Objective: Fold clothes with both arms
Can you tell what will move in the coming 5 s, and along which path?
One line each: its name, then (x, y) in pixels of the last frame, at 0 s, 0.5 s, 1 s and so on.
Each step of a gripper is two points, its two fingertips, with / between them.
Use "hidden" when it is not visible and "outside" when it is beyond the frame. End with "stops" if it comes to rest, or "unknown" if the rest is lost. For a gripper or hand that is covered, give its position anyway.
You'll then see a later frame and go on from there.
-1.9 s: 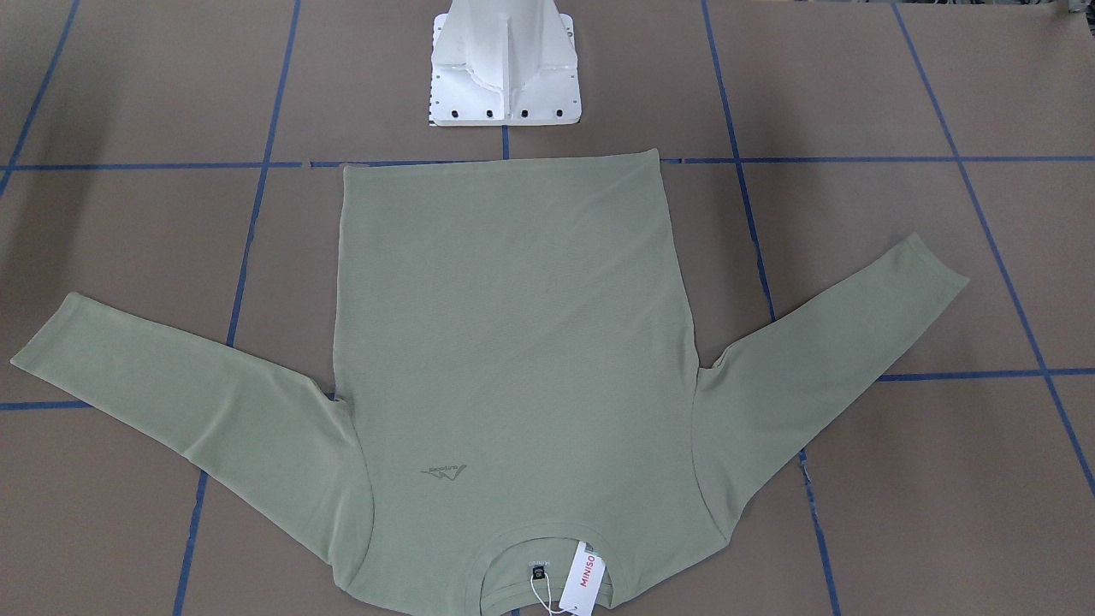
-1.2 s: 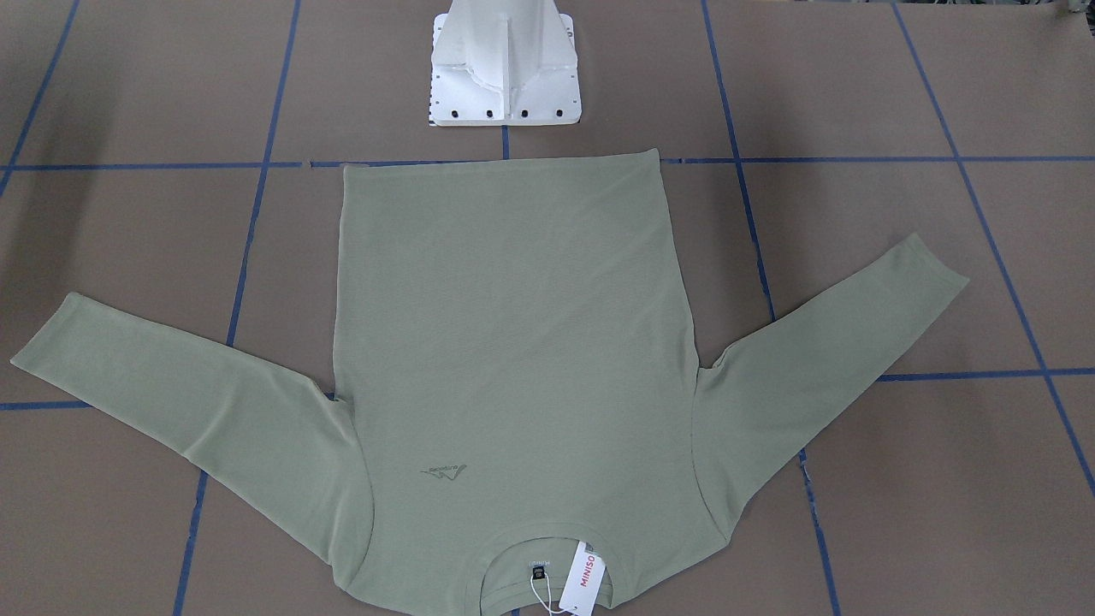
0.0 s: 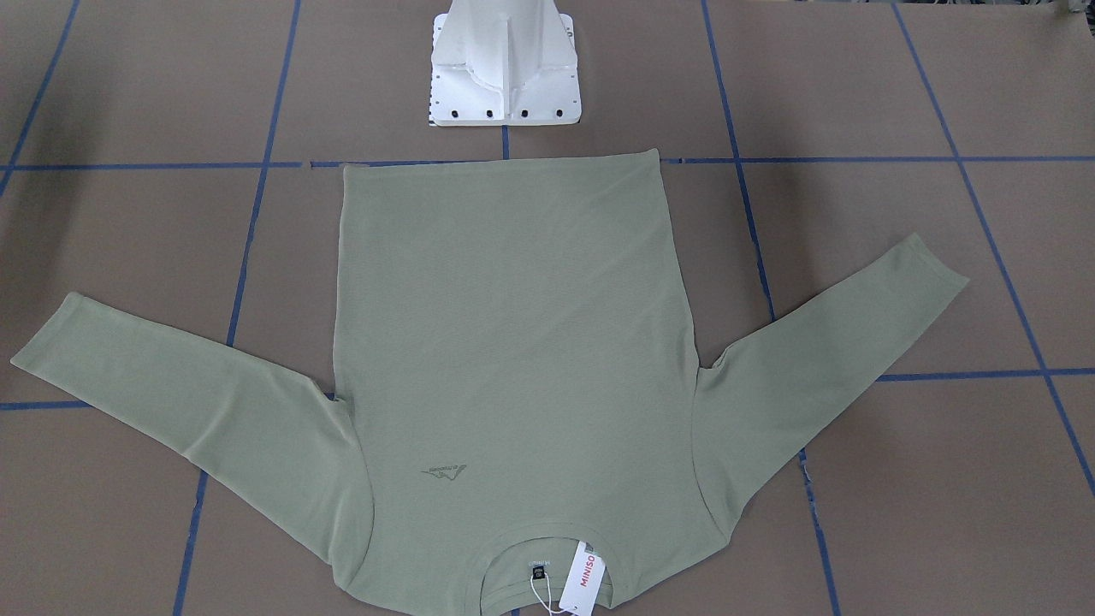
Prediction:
robot's right gripper: outside outside (34, 328)/outside (49, 347)/(8, 353) (51, 354)/(11, 359) (47, 357)/(18, 361) (45, 358)/(18, 362) (32, 362)/(32, 362) (35, 359)/(34, 359) (50, 331)/(50, 331) (147, 321)/(146, 321)

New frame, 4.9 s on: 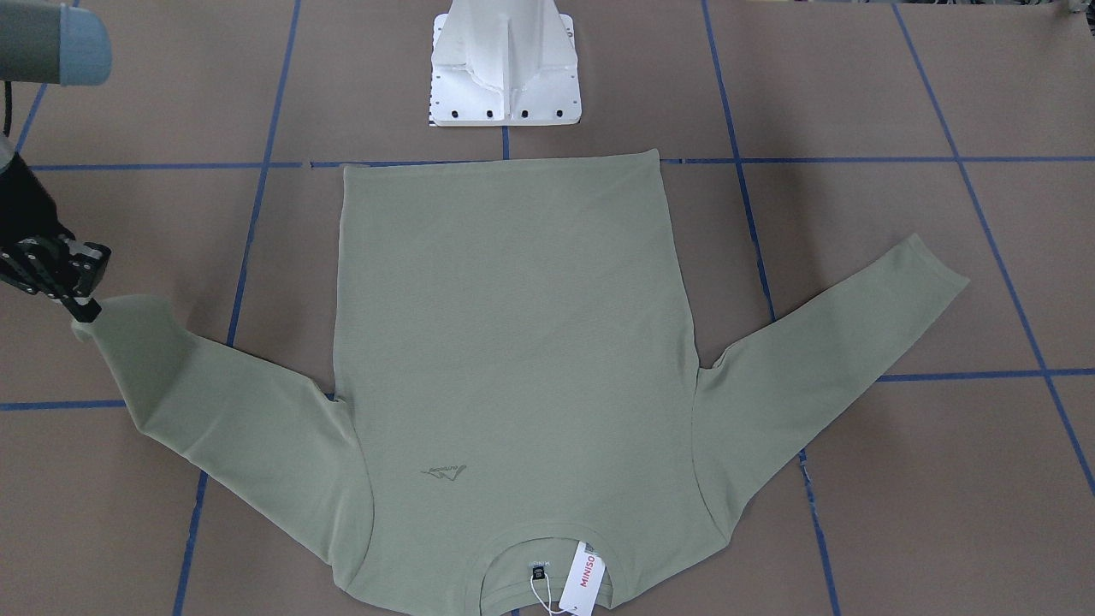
green long-sleeved shirt: (518, 387) (532, 386) (546, 384) (560, 383) stops
robot's left gripper: outside outside outside outside outside outside outside outside outside outside/(1024, 220) (1015, 231)/(951, 204)
robot's right gripper: (97, 320)/(97, 320) (294, 334)/(293, 334) (499, 371)/(499, 371) (636, 346)/(635, 346) (680, 348)/(679, 348) (690, 357)/(690, 356) (710, 355)/(701, 352) (759, 356)/(688, 335) (681, 370)/(591, 348) (394, 371)/(295, 374) (67, 324)/outside

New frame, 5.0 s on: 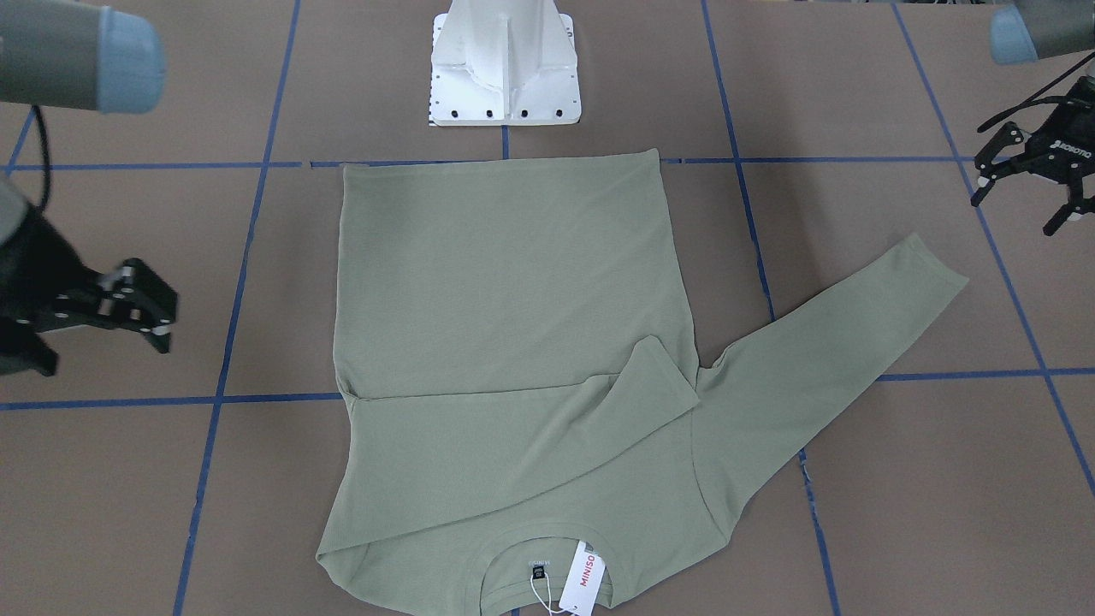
green long-sleeved shirt: (561, 383) (561, 383) (561, 383) (561, 383) (561, 383) (559, 384) (552, 387) (543, 389) (532, 390) stops
robot's left gripper: (1016, 231)/(951, 204) (948, 233)/(893, 210) (941, 240)/(889, 219) (930, 243)/(896, 229) (912, 239)/(911, 238) (915, 246)/(914, 246) (885, 303)/(885, 302) (745, 352)/(744, 352) (523, 357)/(522, 357) (425, 346)/(424, 346) (388, 332)/(387, 332)
robot's right gripper: (69, 324)/outside outside outside outside outside outside outside outside outside stops

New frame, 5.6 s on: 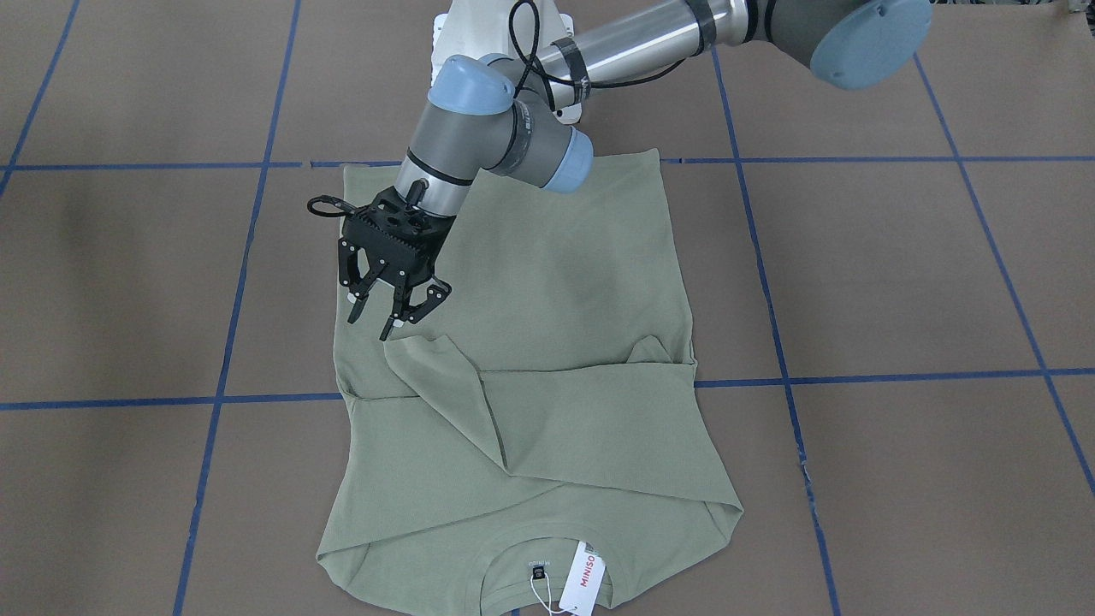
robot's left gripper: (382, 336)/(358, 323) (467, 357)/(405, 323) (640, 372)/(575, 335) (828, 393)/(762, 346) (859, 389)/(793, 342) stops
robot's right gripper: outside outside (249, 311)/(166, 331) (423, 341)/(354, 357) (479, 338)/(428, 351) (477, 339)/(439, 349) (469, 349)/(438, 357) (465, 351)/(440, 357) (463, 351)/(440, 357) (460, 352)/(439, 358) (452, 355)/(447, 356)

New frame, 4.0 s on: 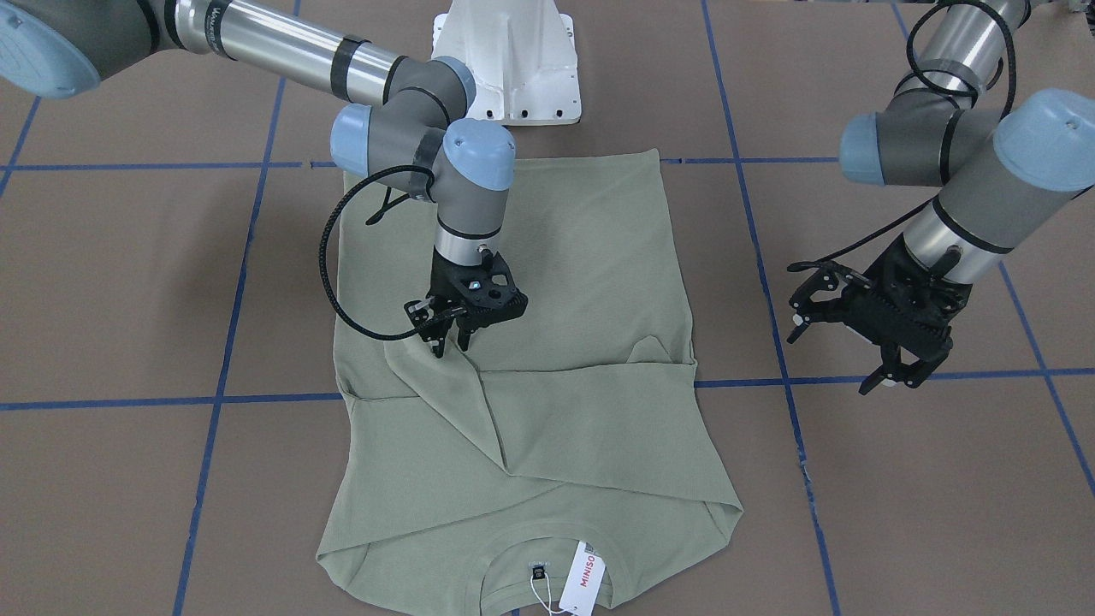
robot's right gripper: (463, 351)/(440, 357) (460, 353)/(439, 358) (451, 355)/(447, 356) (448, 359)/(448, 359) (452, 368)/(452, 368) (494, 372)/(475, 375) (494, 375)/(472, 379) (483, 380)/(463, 385) (468, 387)/(468, 387) (424, 432)/(423, 432) (398, 459)/(385, 463)

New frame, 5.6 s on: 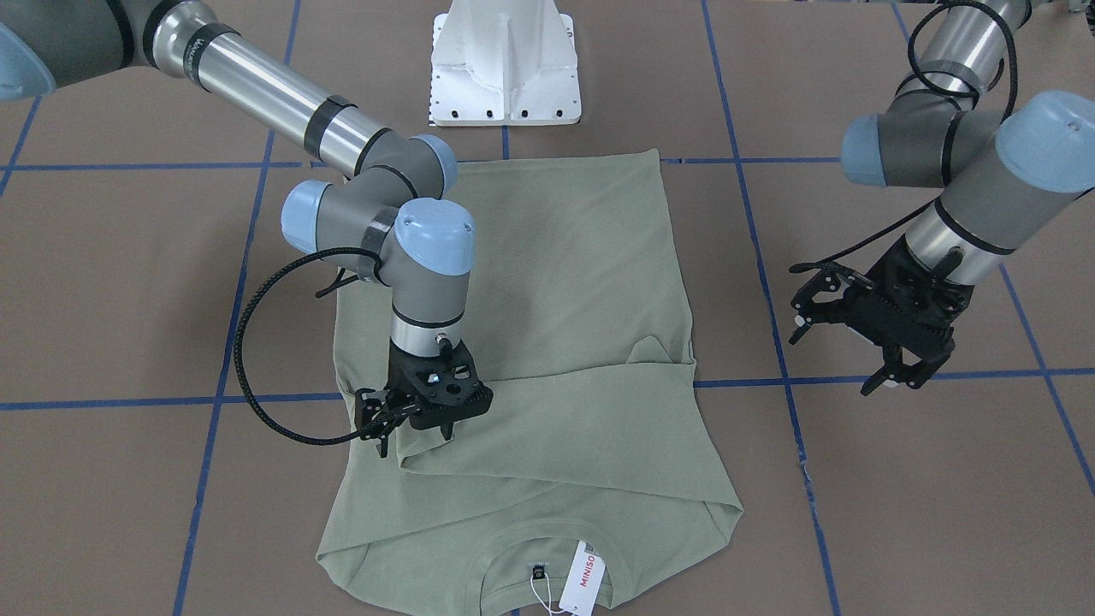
robot's left gripper: (861, 389)/(796, 343) (862, 389)/(797, 343) (865, 387)/(801, 342) (866, 388)/(802, 342) (865, 387)/(801, 342) (865, 387)/(801, 341) (864, 387)/(800, 341) (863, 386)/(800, 340) (863, 386)/(799, 339) (857, 340)/(789, 303) (776, 238)/(716, 213)
robot's right gripper: (448, 438)/(389, 453) (468, 416)/(410, 430) (459, 423)/(428, 431) (460, 432)/(436, 437) (451, 436)/(427, 441) (438, 439)/(438, 439) (419, 446)/(419, 446) (358, 459)/(357, 459) (359, 460)/(331, 469) (402, 413)/(336, 432) (387, 288)/(328, 296)

